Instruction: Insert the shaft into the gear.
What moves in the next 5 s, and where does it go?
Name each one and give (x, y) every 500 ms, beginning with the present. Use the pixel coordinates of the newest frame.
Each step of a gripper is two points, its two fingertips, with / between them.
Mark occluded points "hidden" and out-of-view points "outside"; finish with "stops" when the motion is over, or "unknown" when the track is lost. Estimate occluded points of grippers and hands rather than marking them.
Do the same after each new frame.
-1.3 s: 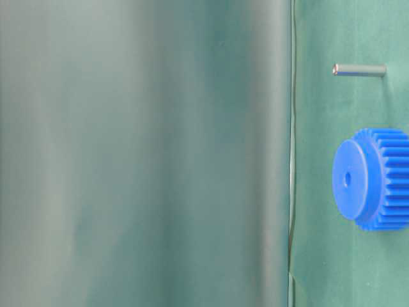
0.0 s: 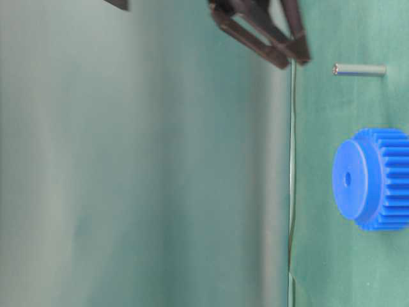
silver metal shaft: (359, 70) (359, 70) (359, 70) (308, 83) (287, 115) (273, 149) (295, 178) (343, 179) (360, 179) hidden hidden
black robot gripper: (305, 61)/(284, 65) (323, 68)/(309, 71) (341, 74)/(333, 76) (289, 87)/(283, 88) (268, 121)/(263, 121) (254, 155)/(250, 155) (277, 184)/(273, 184) (325, 185)/(320, 184) (345, 184)/(339, 183) (348, 185)/(339, 183) (349, 187)/(334, 180)

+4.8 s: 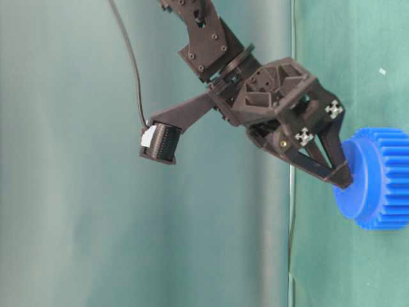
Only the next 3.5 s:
black robot gripper: (348, 185)/(336, 181) (314, 174)/(297, 168) (229, 121)/(215, 118) (162, 28)/(156, 27) outside outside outside outside

